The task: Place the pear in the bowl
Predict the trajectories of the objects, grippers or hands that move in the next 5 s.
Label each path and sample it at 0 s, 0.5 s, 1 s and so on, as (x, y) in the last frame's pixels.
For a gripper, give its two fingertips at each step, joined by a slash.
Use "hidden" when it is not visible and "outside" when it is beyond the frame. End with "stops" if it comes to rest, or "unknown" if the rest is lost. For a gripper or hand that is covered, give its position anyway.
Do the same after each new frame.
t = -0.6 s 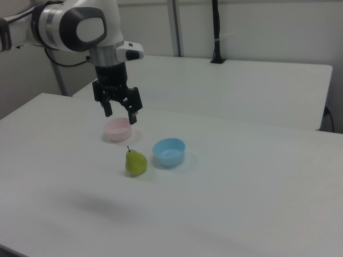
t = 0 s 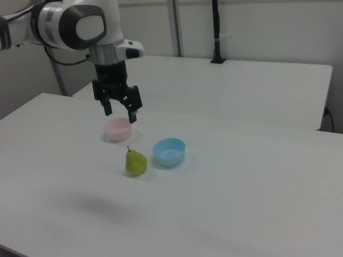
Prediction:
green pear: (136, 163) (136, 163) (136, 163) (135, 162) (135, 161) (131, 147) (123, 114) (120, 116) (118, 120) (117, 126) (118, 126)
gripper: (134, 122)/(111, 115) (138, 130)/(116, 124) (147, 153)/(126, 150) (144, 161)/(125, 158) (143, 164)/(128, 163) (142, 149)/(127, 148) (131, 117)/(116, 114) (126, 118)/(114, 114) (125, 124)/(113, 120) (123, 129)/(110, 125) (124, 126)/(108, 121)

